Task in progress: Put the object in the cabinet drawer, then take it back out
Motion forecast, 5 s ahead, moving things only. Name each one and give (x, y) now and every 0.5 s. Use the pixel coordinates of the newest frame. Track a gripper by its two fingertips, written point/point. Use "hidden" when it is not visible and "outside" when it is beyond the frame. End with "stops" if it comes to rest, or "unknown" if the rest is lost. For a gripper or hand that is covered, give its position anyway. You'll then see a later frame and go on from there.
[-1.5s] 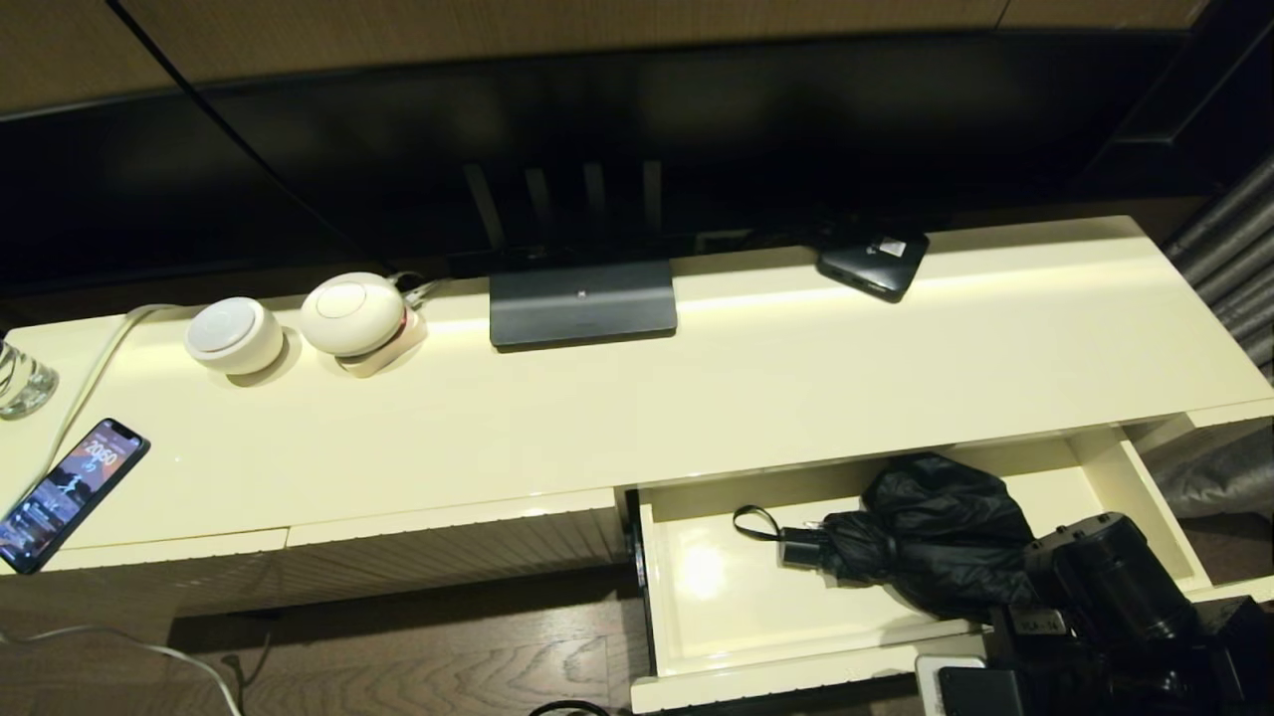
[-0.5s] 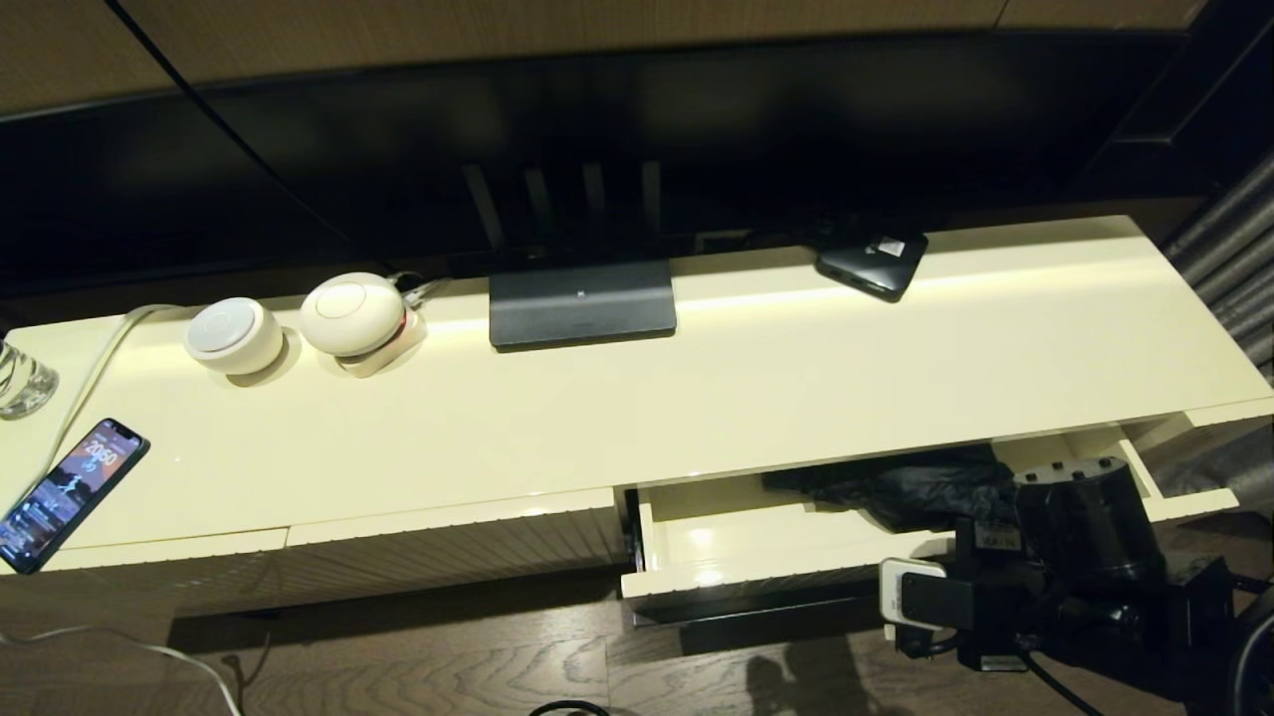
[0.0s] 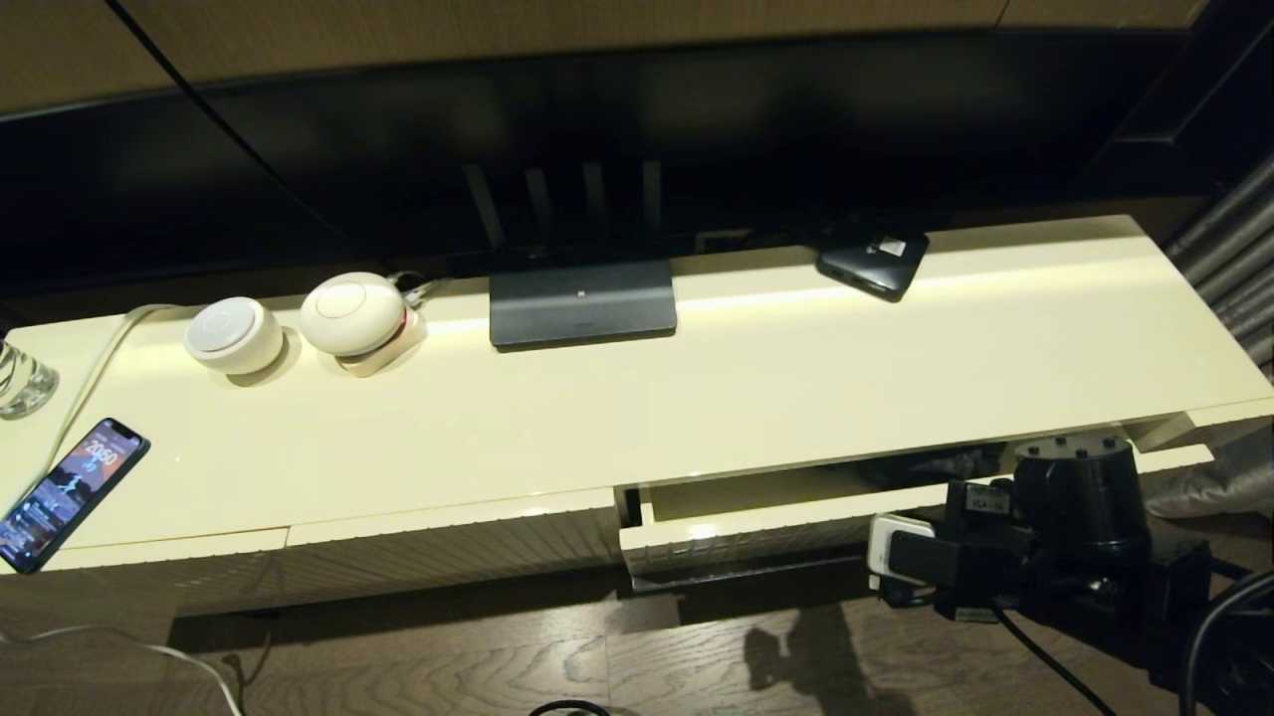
cream cabinet drawer: (872, 452) (868, 442) (865, 432) stops
black robot gripper: (886, 527)/(886, 599) (904, 551)/(906, 630) (921, 575)/(926, 661) (948, 608)/(957, 690) (1009, 677)/(1034, 709) (1017, 684)/(1043, 714) (955, 632)/(971, 714) (899, 595)/(921, 710) (871, 579)/(900, 696) (866, 561)/(893, 678) (866, 541)/(886, 654)

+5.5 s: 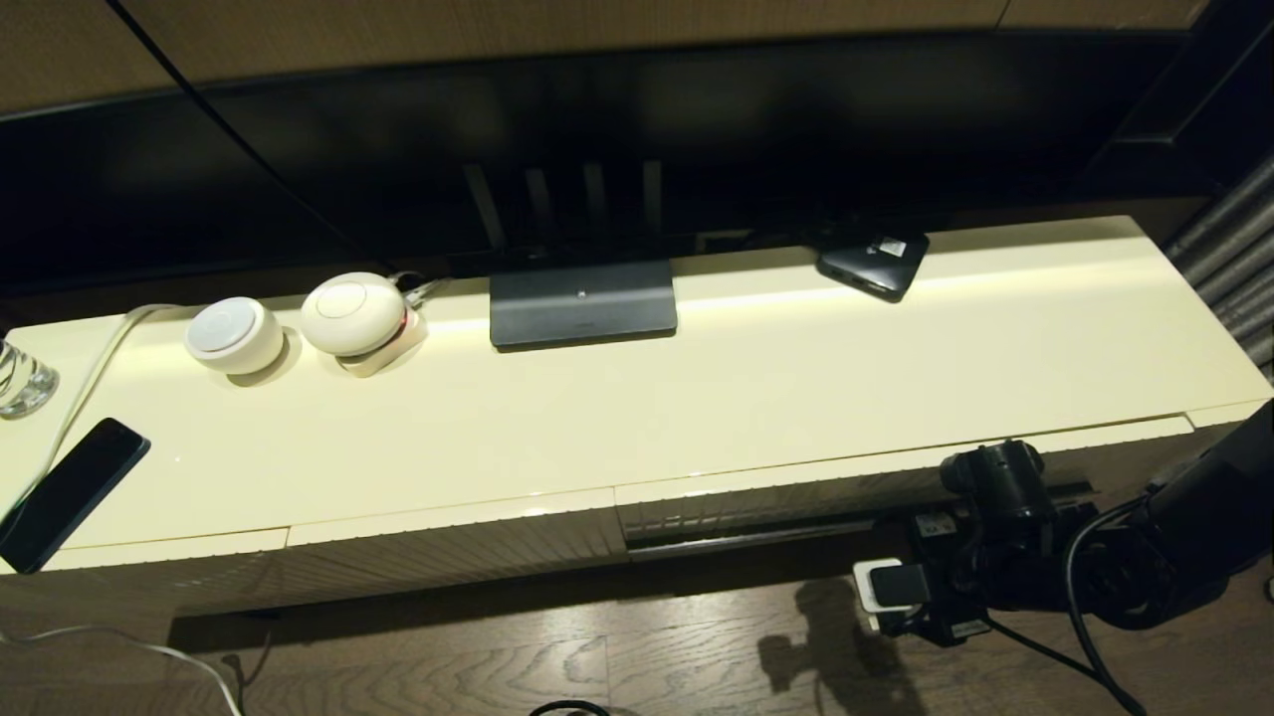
cream cabinet drawer: (862, 424) (862, 424) (862, 424) (863, 425) (871, 447) (879, 470) stops
black robot gripper: (864, 527)/(878, 631) (855, 516)/(869, 614) (850, 516)/(864, 614) (852, 525)/(869, 623) (860, 551)/(879, 657) (867, 577)/(889, 692) (885, 585)/(910, 705) (929, 602)/(955, 714) (1011, 663)/(1033, 714) (1066, 668)/(1080, 691) (1067, 630)/(1075, 644)

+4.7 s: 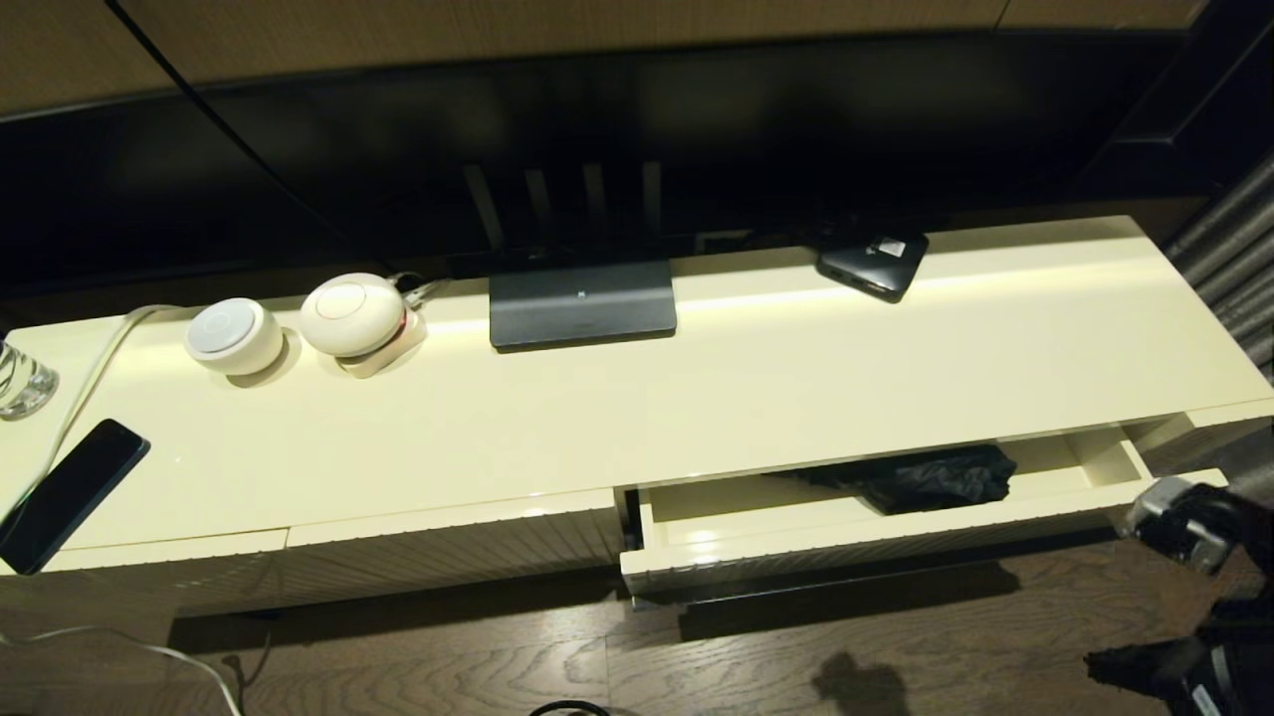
black robot gripper: (1085, 658)/(1097, 674) (1051, 604)/(1056, 618) (997, 570)/(1001, 582) (958, 546)/(962, 556) (955, 538)/(959, 548) (951, 529)/(955, 539) (936, 512)/(940, 522) (919, 499)/(923, 509) (919, 508)/(922, 518) (928, 511)/(932, 521) (938, 509)/(942, 519)

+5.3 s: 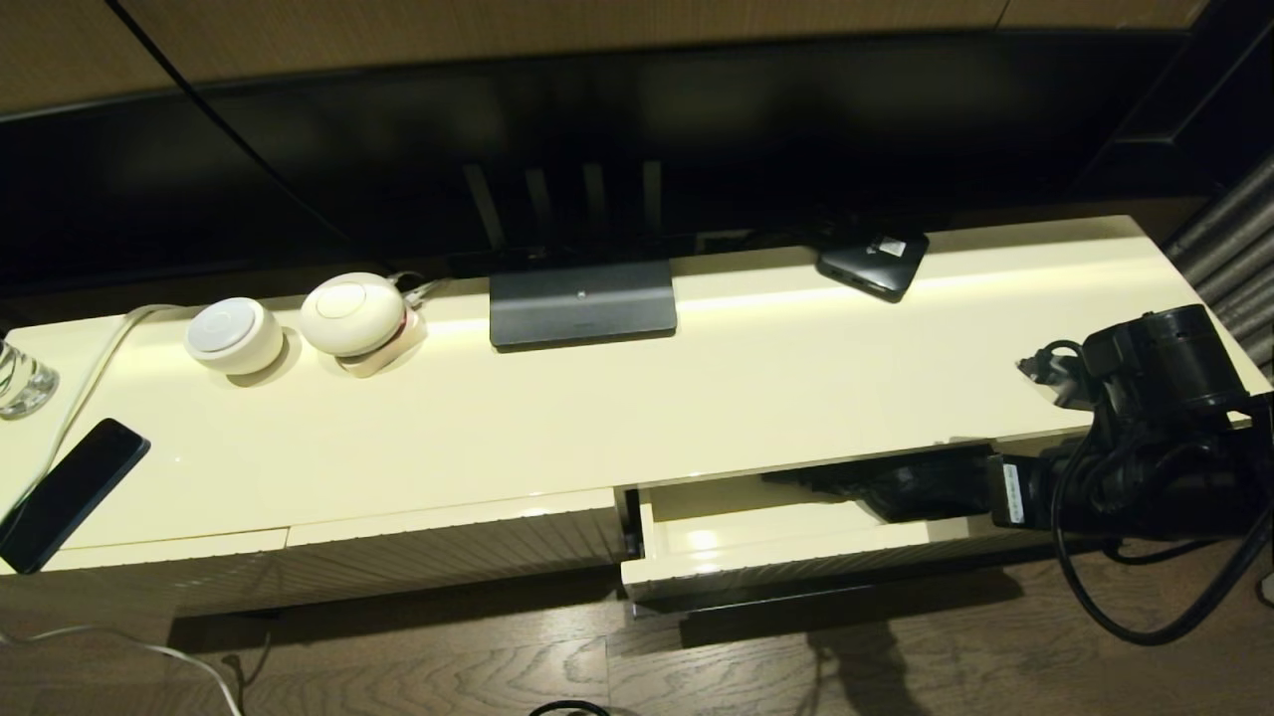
black folded umbrella: (902, 473) (902, 473) (904, 482) (906, 492) (908, 501) (914, 514) (920, 527) (926, 540) (933, 558) (942, 579) (945, 584)
cream cabinet drawer: (880, 473) (880, 473) (884, 483) (888, 493) (892, 503) (897, 517) (903, 530) (908, 544) (915, 562) (924, 583) (925, 588)
black robot gripper: (938, 507)/(942, 517) (934, 502)/(938, 512) (934, 518)/(938, 528) (935, 535)/(939, 545) (936, 553)/(940, 563) (945, 573)/(949, 583) (955, 594)/(959, 604) (964, 614)/(968, 624) (975, 637)/(979, 647) (990, 667)/(994, 677) (996, 664)/(1000, 674)

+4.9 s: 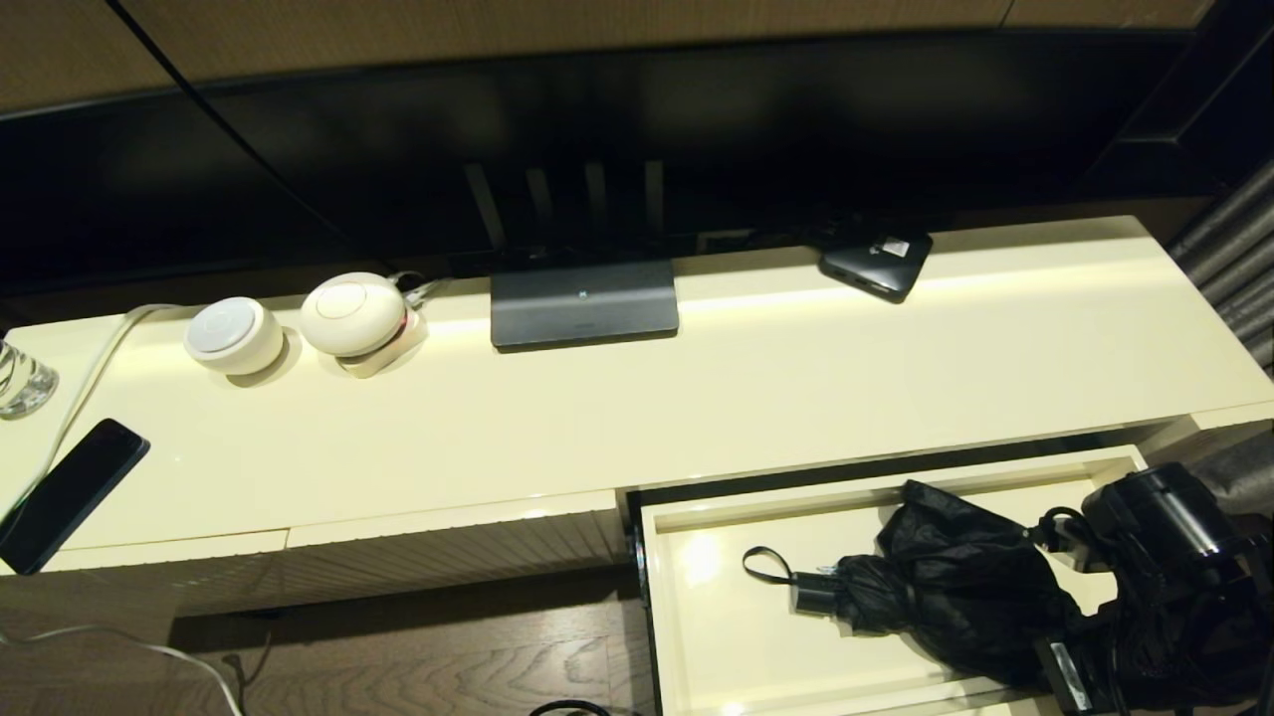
black robot gripper: (995, 674)/(999, 684) (996, 635)/(1000, 645) (1015, 613)/(1021, 629) (997, 569)/(1009, 621) (980, 531)/(1000, 616) (972, 528)/(1006, 623) (963, 525)/(1011, 631) (948, 525)/(1000, 626) (932, 525)/(990, 621) (920, 530)/(979, 623) (911, 539)/(968, 630)

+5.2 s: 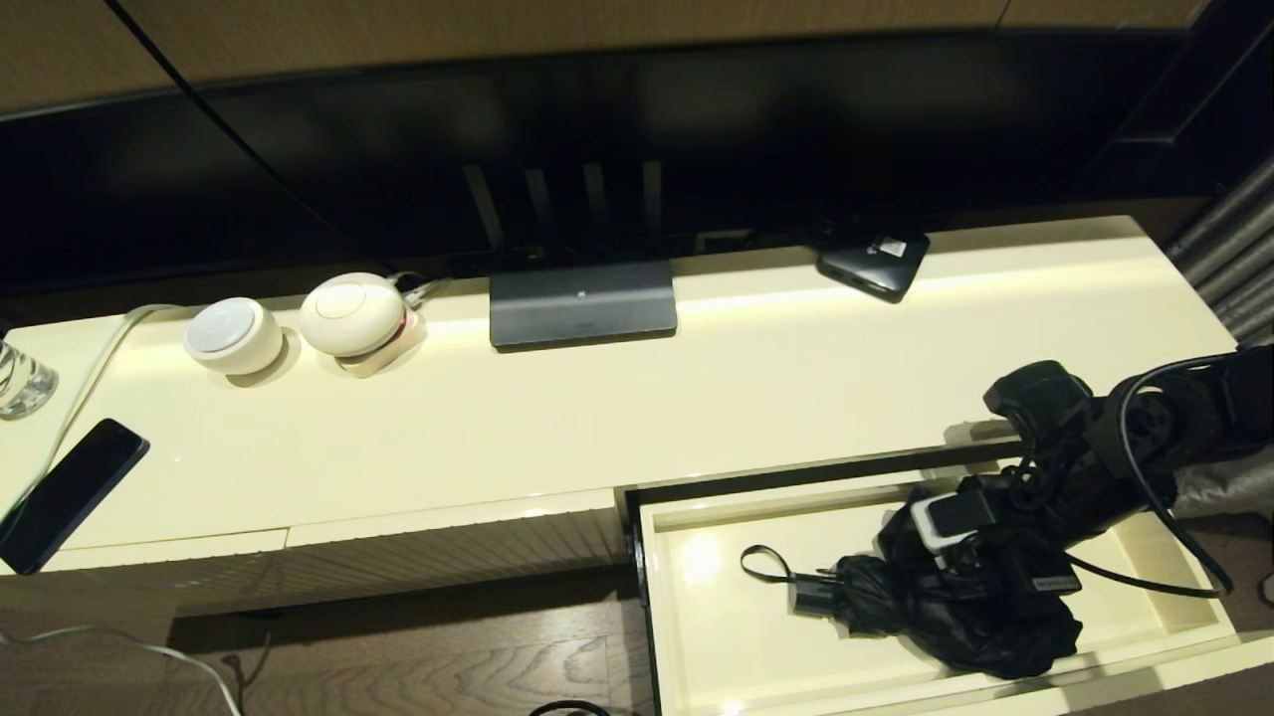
black folded umbrella: (944, 587) (943, 587) (942, 587) (939, 585) (936, 581) (943, 560) (979, 533) (1009, 455) (981, 362) (921, 311) (910, 324)
black robot gripper: (908, 543)/(963, 632) (904, 545)/(960, 633) (900, 547)/(956, 634) (914, 564)/(949, 616) (924, 579)/(941, 602) (942, 559)/(954, 578) (985, 531)/(995, 551) (1032, 449)/(1038, 471) (1005, 358)/(1009, 380) (935, 313)/(936, 333) (918, 326)/(920, 346)

